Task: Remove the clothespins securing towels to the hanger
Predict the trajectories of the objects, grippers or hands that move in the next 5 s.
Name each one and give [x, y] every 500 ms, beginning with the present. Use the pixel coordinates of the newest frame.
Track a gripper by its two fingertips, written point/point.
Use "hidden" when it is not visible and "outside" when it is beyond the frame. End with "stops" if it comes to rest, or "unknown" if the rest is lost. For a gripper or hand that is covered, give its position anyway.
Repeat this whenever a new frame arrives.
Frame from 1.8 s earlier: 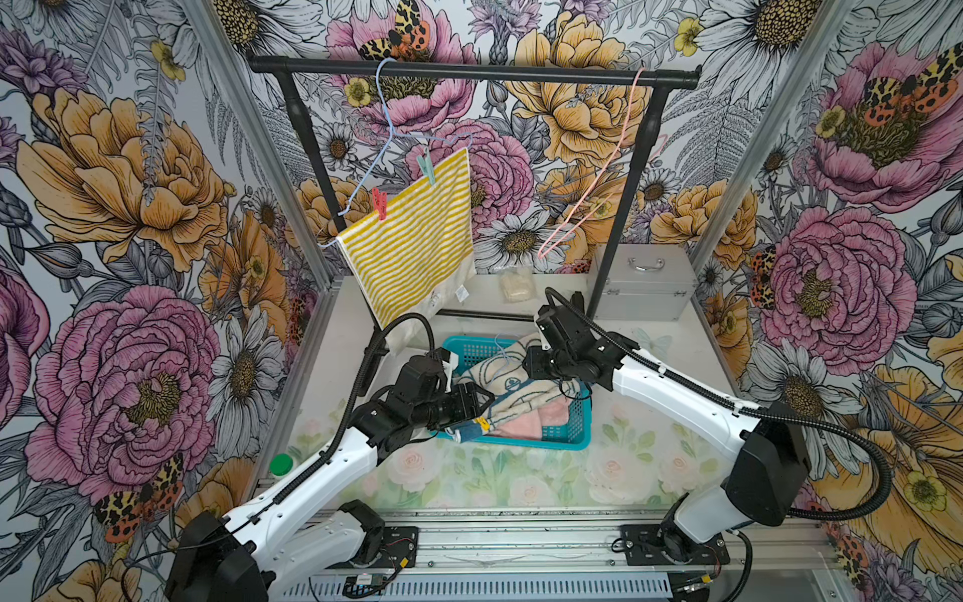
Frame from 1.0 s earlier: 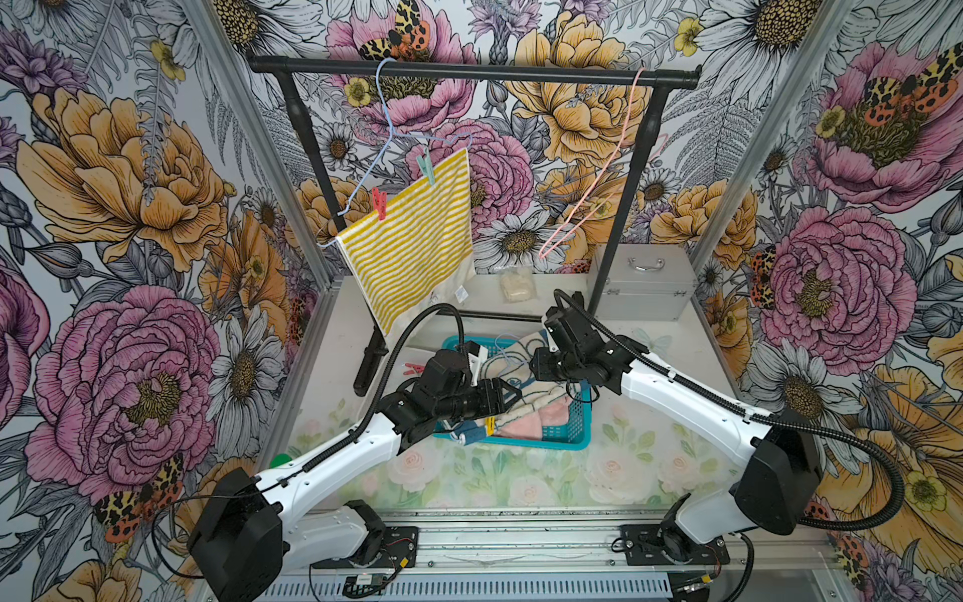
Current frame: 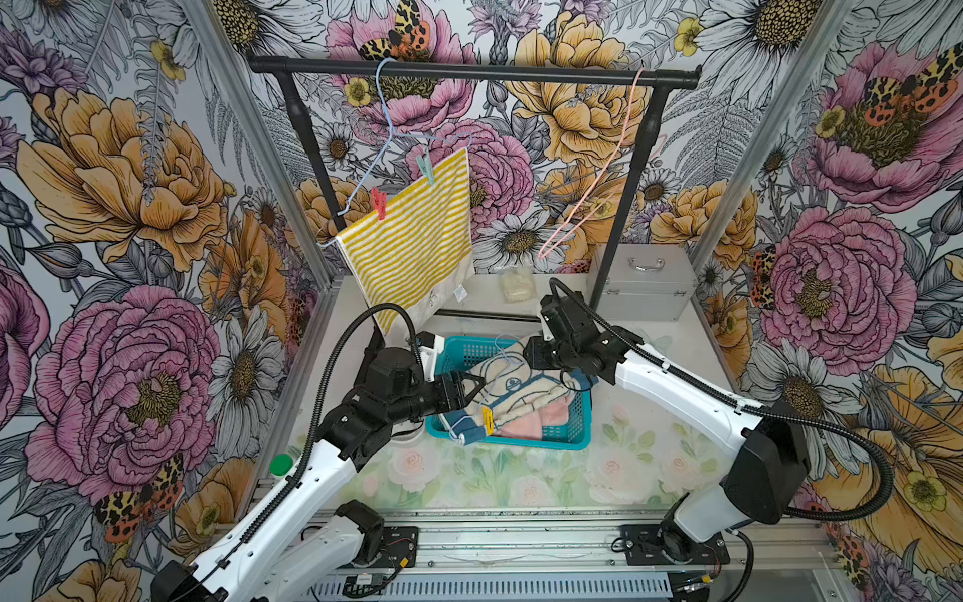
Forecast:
yellow clothespin: [487, 421] [489, 424] [490, 425] [491, 426] [491, 423] [491, 422] [471, 398] [412, 378] [396, 396] [406, 403] [414, 400]
robot's left gripper: [465, 387]/[484, 382] [472, 411]/[494, 413] [480, 407]/[501, 412] [492, 407]/[507, 411] [492, 409]/[500, 411] [494, 409]/[498, 410] [480, 377]/[483, 378] [406, 361]/[409, 359] [389, 381]/[392, 379] [402, 392]/[405, 390] [411, 387]/[414, 385]

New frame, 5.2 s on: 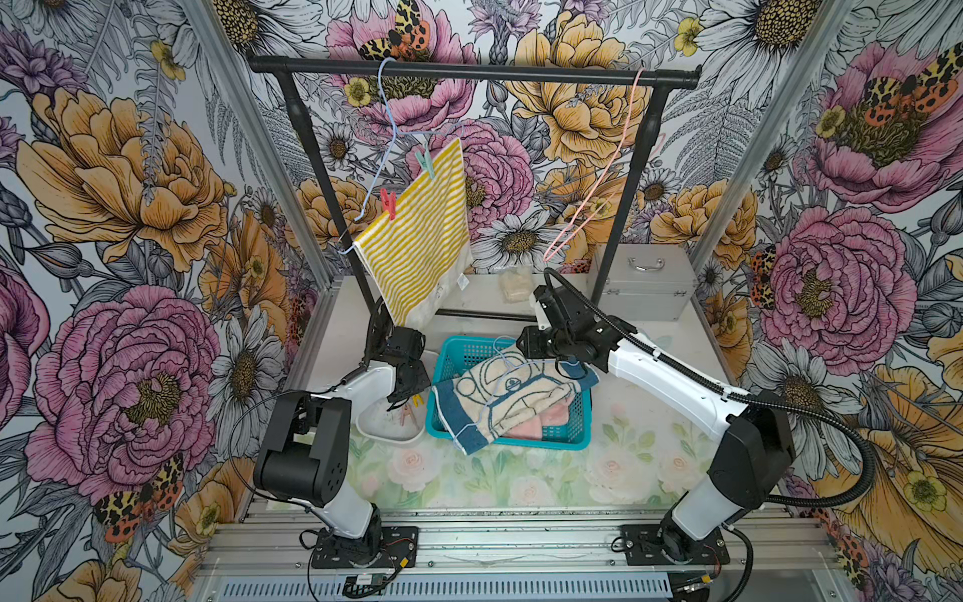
pale blue wire hanger: [507, 381] [507, 381] [506, 380] [503, 378] [502, 377] [501, 376] [497, 368] [495, 357] [493, 350] [492, 345] [492, 340]
blue wire hanger: [397, 157] [396, 158] [401, 159] [417, 157] stops
yellow striped towel: [417, 241] [413, 244] [416, 246] [431, 246] stops
red clothespin: [390, 203] [391, 206] [402, 205] [436, 199] [439, 196] [443, 193] stops
mint green clothespin: [426, 163] [419, 166] [411, 165] [396, 162] [390, 164] [395, 162] [393, 164] stops
robot's left gripper: [411, 388]/[416, 385] [391, 365]/[422, 353] [418, 344]/[448, 340] [478, 350]/[502, 348] [489, 352]/[509, 347] [502, 352]/[509, 350] [507, 332]/[510, 331] [504, 315]/[506, 315] [504, 302]/[505, 302] [502, 295]/[504, 295] [502, 286]/[503, 286]
robot's right gripper: [518, 343]/[531, 342] [518, 341]/[533, 341] [528, 340]/[543, 341] [554, 351]/[569, 353] [559, 354]/[574, 356] [560, 353]/[574, 356] [560, 353]/[575, 355] [543, 372]/[558, 371] [532, 389]/[550, 387] [524, 385]/[542, 387] [532, 377]/[549, 386]

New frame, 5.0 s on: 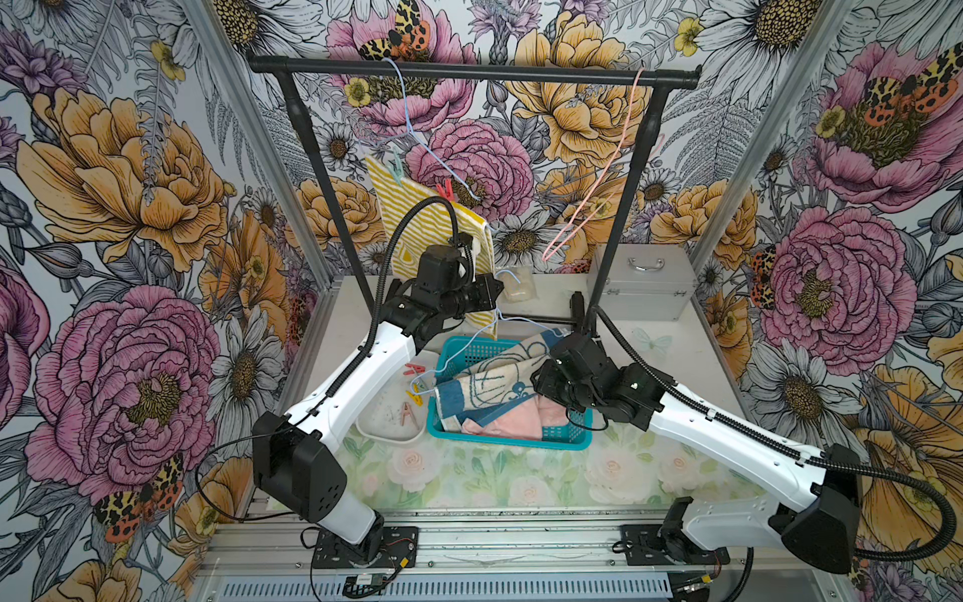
cream and blue cartoon towel: [498, 382] [497, 382] [497, 382] [497, 382] [498, 382] [499, 381] [511, 369] [518, 352] [513, 362] [509, 390] [509, 390]
pale blue wire hanger: [492, 340] [492, 340] [493, 340] [495, 342] [496, 344] [497, 330] [501, 302] [499, 275] [491, 255] [484, 252] [473, 268]
blue wire hanger: [421, 152] [423, 152] [421, 152] [419, 152] [418, 152] [418, 153] [417, 153] [409, 152] [397, 153] [385, 154] [366, 153]
yellow striped towel: [435, 245] [438, 248] [433, 247] [429, 246] [426, 245] [429, 248] [435, 250] [436, 251] [440, 259] [441, 269] [416, 263]
pink wire hanger: [600, 175] [600, 175] [600, 175] [600, 175] [600, 175] [600, 175] [600, 175] [600, 175] [608, 175] [624, 176] [634, 179]
robot's left gripper: [502, 286]/[503, 286] [505, 289]/[507, 289] [504, 289]/[505, 289] [507, 290]/[509, 290] [511, 292]/[512, 292] [509, 283]/[510, 283] [503, 239]/[504, 238] [498, 210]/[500, 210] [474, 182]/[475, 182] [470, 173]/[471, 173] [460, 206]/[461, 206]
robot's right gripper: [532, 377]/[549, 386] [533, 364]/[546, 376] [534, 364]/[545, 375] [536, 365]/[544, 373] [544, 365]/[545, 365] [544, 367]/[545, 367] [542, 382]/[542, 383] [553, 403]/[554, 403] [550, 417]/[551, 417] [552, 419]/[560, 422] [549, 384]/[570, 390]

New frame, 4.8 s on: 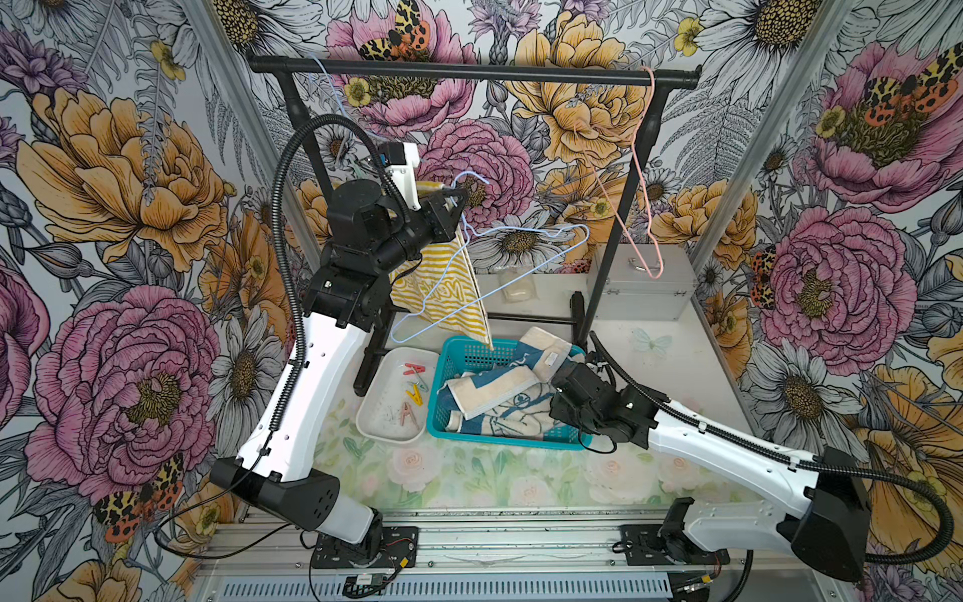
pale blue wire hanger: [479, 263] [465, 274] [460, 268] [457, 260] [454, 258] [451, 256] [451, 256] [451, 256] [451, 256] [458, 254] [484, 251]
blue wire hanger: [376, 154] [351, 152] [343, 128] [328, 158] [320, 156] [313, 154] stops
yellow striped towel: [433, 268] [391, 256] [369, 211] [358, 229] [350, 231] [342, 234] [338, 238] [334, 242] [333, 243] [335, 243] [341, 241]
red clothespin: hidden hidden [382, 163] [345, 200] [323, 196] [305, 193] stops
mint green clothespin: hidden hidden [331, 138] [334, 169] [351, 164] stops
pink wire hanger: [632, 179] [636, 179] [632, 179] [627, 179] [621, 177] [614, 174] [604, 174] [594, 173] [594, 173] [596, 173] [603, 174]
robot's left gripper: [465, 192]/[466, 192] [442, 214]/[443, 213] [443, 205]/[444, 205] [447, 210]/[449, 209] [446, 213]/[448, 212] [444, 214]/[446, 214] [439, 213]/[440, 213] [438, 213]/[440, 213] [438, 213]/[439, 212] [430, 215]/[446, 206] [438, 209]/[472, 187]
robot's right gripper: [552, 401]/[572, 409] [529, 351]/[551, 353] [474, 347]/[497, 336] [437, 354]/[458, 336] [423, 361]/[443, 344] [424, 339]/[441, 328] [418, 340]/[438, 328] [416, 335]/[434, 325] [427, 329]/[433, 326] [448, 324]/[450, 324] [497, 308]/[498, 308]

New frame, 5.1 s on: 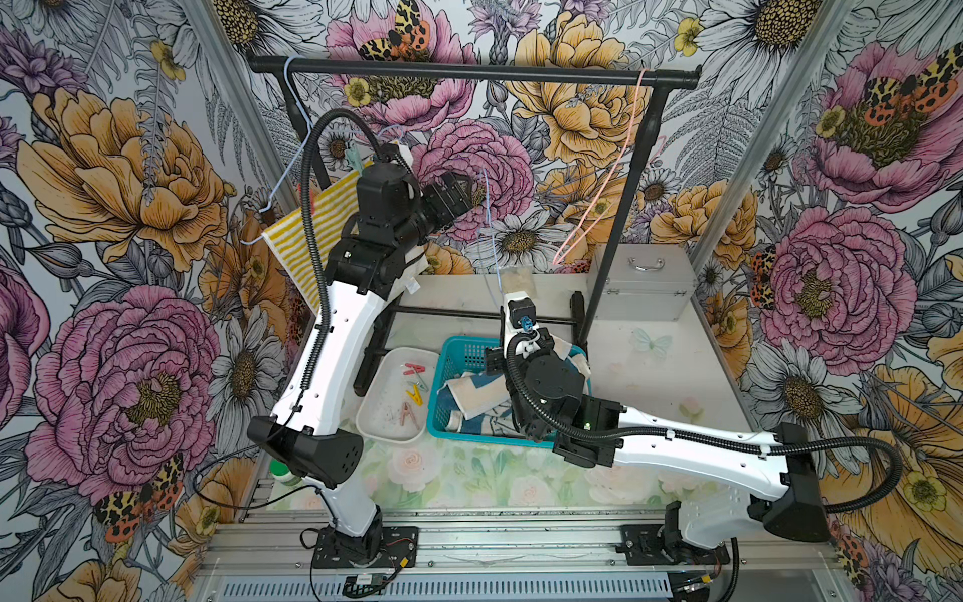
pale blue wire hanger: [492, 250] [489, 256] [494, 229] [523, 207] [553, 185] [582, 163] [593, 165] [607, 171] [603, 175] [596, 175] [593, 173]
pink wire hanger: [605, 175] [608, 175] [618, 175] [622, 176] [625, 177] [629, 178] [631, 178] [634, 178] [635, 178] [624, 178] [620, 175]
robot's left gripper: [435, 202]/[469, 180] [416, 209]/[448, 191] [393, 246]/[424, 227] [399, 257]/[431, 240] [406, 259]/[439, 245] [411, 263]/[445, 249] [417, 264]/[450, 251] [425, 266]/[459, 254] [429, 246]/[466, 240] [420, 232]/[459, 227] [357, 168]/[406, 168]
robot's right gripper: [503, 309]/[505, 308] [501, 319]/[502, 318] [503, 301]/[505, 301] [501, 278]/[503, 278] [523, 255]/[525, 255] [581, 241]/[584, 242] [599, 245]/[601, 245] [604, 251]/[606, 251] [561, 280]/[609, 280] [513, 351]/[557, 334] [456, 391]/[484, 367]

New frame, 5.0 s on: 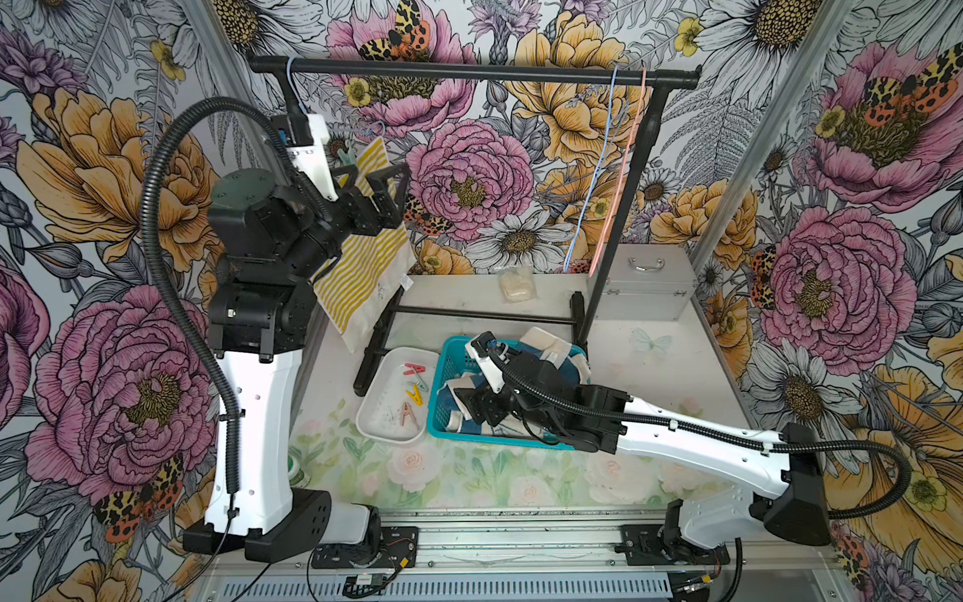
blue wire hanger: [315, 155] [315, 155] [316, 155] [318, 155] [318, 155] [318, 154] [317, 150] [319, 137] [338, 119] [393, 141] [442, 149]
yellow striped towel: [351, 245] [351, 246] [355, 246] [358, 245] [357, 244] [359, 244] [365, 243] [369, 231] [370, 211] [422, 248] [447, 263]
red clothespin: hidden [313, 200] [317, 201] [321, 201] [324, 201] [329, 199] [334, 195] [339, 178] [355, 159] [397, 193] [433, 215]
mint green clothespin: [348, 163] [349, 164] [349, 162] [348, 161] [346, 161] [348, 160] [355, 155] [359, 140] [375, 119] [430, 158] [477, 178]
pink wire hanger: [620, 175] [608, 175] [596, 173] [595, 172] [600, 174] [608, 175] [618, 175] [622, 175] [628, 178] stops
robot's left gripper: [357, 168]/[406, 168] [218, 198]/[276, 180] [252, 239]/[293, 220] [287, 225]/[326, 220] [294, 226]/[317, 221] [302, 227]/[315, 224] [316, 217]/[317, 216] [310, 199]/[311, 199] [335, 182]/[335, 182] [373, 214]/[373, 214] [404, 238]/[404, 238]
robot's right gripper: [456, 391]/[484, 367] [453, 389]/[477, 366] [455, 392]/[476, 371] [458, 389]/[478, 368] [458, 388]/[478, 368] [458, 389]/[478, 369] [459, 391]/[479, 372] [461, 388]/[481, 368] [465, 380]/[485, 361] [479, 361]/[501, 343] [503, 344]/[528, 328]

